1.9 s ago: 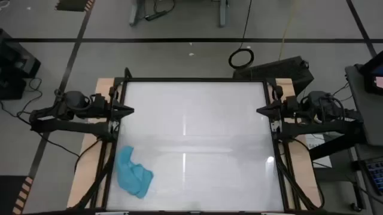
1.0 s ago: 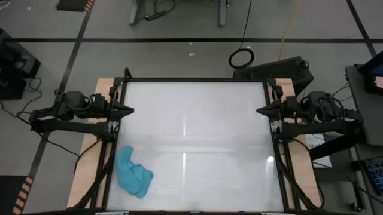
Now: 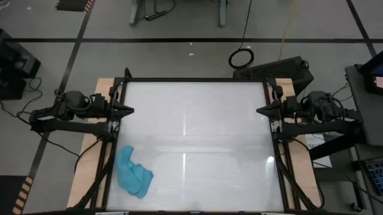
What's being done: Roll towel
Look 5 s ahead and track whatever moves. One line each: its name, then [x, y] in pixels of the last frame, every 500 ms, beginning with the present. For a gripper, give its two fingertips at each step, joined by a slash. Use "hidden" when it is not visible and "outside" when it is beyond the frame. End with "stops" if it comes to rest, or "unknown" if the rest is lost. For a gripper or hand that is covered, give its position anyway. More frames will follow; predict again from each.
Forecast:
robot's right gripper: [255, 111]/[255, 111] [255, 111]/[255, 111] [255, 111]/[255, 111] [255, 111]/[255, 111] [255, 111]/[255, 111] [250, 112]/[250, 112] [194, 133]/[194, 133] [170, 156]/[170, 156] [159, 166]/[158, 165] [156, 180]/[151, 171] [153, 176]/[150, 169]

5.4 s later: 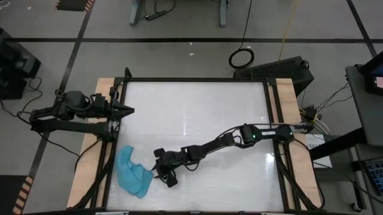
blue towel: [133, 174] [133, 174] [133, 174] [133, 174] [133, 174] [133, 174] [133, 173] [141, 167] [152, 161] [155, 159] [155, 159]
robot's right gripper: [153, 176]/[151, 170] [154, 173]/[154, 173] [156, 184]/[156, 184] [153, 188]/[148, 177] [152, 177]/[150, 171] [153, 174]/[152, 171] [154, 169]/[154, 169] [167, 157]/[167, 157] [188, 147]/[188, 147] [183, 163]/[180, 154] [180, 160]/[179, 153]

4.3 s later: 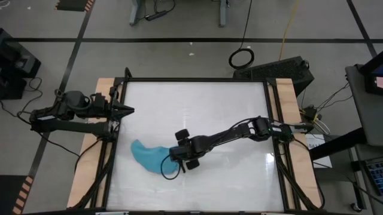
blue towel: [156, 159] [155, 159] [155, 159] [154, 159] [154, 159] [157, 158] [179, 154] [197, 153] [205, 155] [212, 157] [212, 157]
robot's left gripper: [135, 110]/[135, 111] [135, 110]/[135, 112] [135, 110]/[135, 112] [135, 110]/[135, 112] [135, 110]/[135, 112] [135, 110]/[135, 112] [134, 109]/[134, 110] [159, 114]/[159, 117] [190, 127]/[189, 136] [197, 143]/[194, 150] [198, 153]/[196, 159]
robot's right gripper: [184, 151]/[182, 145] [181, 165]/[179, 156] [183, 161]/[182, 156] [177, 158]/[176, 153] [176, 158]/[176, 153] [177, 157]/[177, 156] [184, 148]/[184, 148] [211, 147]/[211, 147] [227, 171]/[227, 171] [227, 184]/[227, 184] [223, 186]/[223, 186]

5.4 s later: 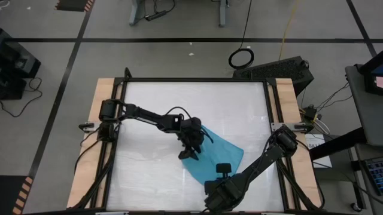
blue towel: [212, 157] [212, 157] [212, 157] [209, 152] [207, 147] [202, 139] [188, 115] [195, 105] [195, 112] [194, 142] [195, 141]
robot's left gripper: [201, 154]/[198, 160] [203, 149]/[201, 156] [204, 153]/[202, 158] [203, 159]/[202, 160] [200, 155]/[200, 155] [176, 112]/[176, 112] [158, 93]/[158, 93] [170, 71]/[170, 71] [169, 118]/[169, 118] [167, 160]/[167, 160] [173, 148]/[173, 148]
robot's right gripper: [221, 185]/[221, 185] [218, 185]/[218, 185] [218, 184]/[218, 184] [218, 184]/[218, 184] [224, 175]/[224, 175] [222, 140]/[222, 140] [232, 108]/[232, 108] [228, 83]/[228, 83] [216, 139]/[216, 139] [215, 175]/[215, 175] [211, 165]/[211, 165]

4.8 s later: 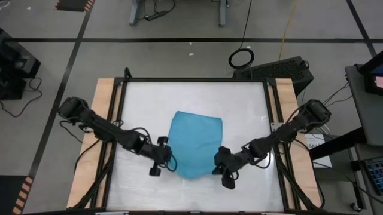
blue towel: [194, 145] [196, 135] [195, 132] [195, 129] [195, 129] [195, 129] [196, 129] [196, 132] [196, 134] [195, 135] [193, 139]
robot's left gripper: [171, 161]/[171, 161] [175, 126]/[175, 127] [181, 110]/[181, 110] [181, 110]/[181, 111] [178, 104]/[180, 109] [184, 125]/[185, 131] [183, 126]/[183, 131] [188, 114]/[186, 119] [196, 132]/[194, 138] [198, 139]/[196, 145] [193, 149]/[190, 155]
robot's right gripper: [212, 173]/[212, 173] [216, 143]/[216, 143] [218, 124]/[218, 124] [221, 119]/[222, 119] [223, 117]/[228, 111] [214, 126]/[216, 121] [212, 138]/[214, 134] [203, 163]/[203, 160] [214, 159]/[214, 156] [217, 158]/[215, 151] [216, 158]/[215, 152]

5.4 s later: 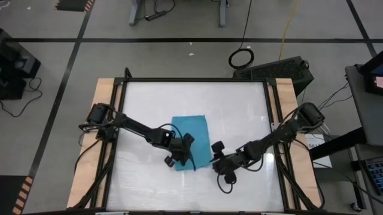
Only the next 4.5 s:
robot's left gripper: [189, 153]/[185, 157] [186, 153]/[182, 158] [178, 161]/[174, 166] [176, 166]/[172, 171] [175, 166]/[172, 171] [173, 166]/[169, 171] [174, 164]/[169, 171] [173, 167]/[172, 169] [174, 162]/[174, 162] [177, 166]/[177, 167]
robot's right gripper: [212, 168]/[210, 162] [209, 166]/[207, 161] [204, 165]/[202, 160] [204, 165]/[202, 161] [204, 164]/[204, 164] [203, 163]/[203, 163] [201, 163]/[201, 163] [201, 164]/[201, 164] [203, 168]/[203, 168] [207, 169]/[207, 169]

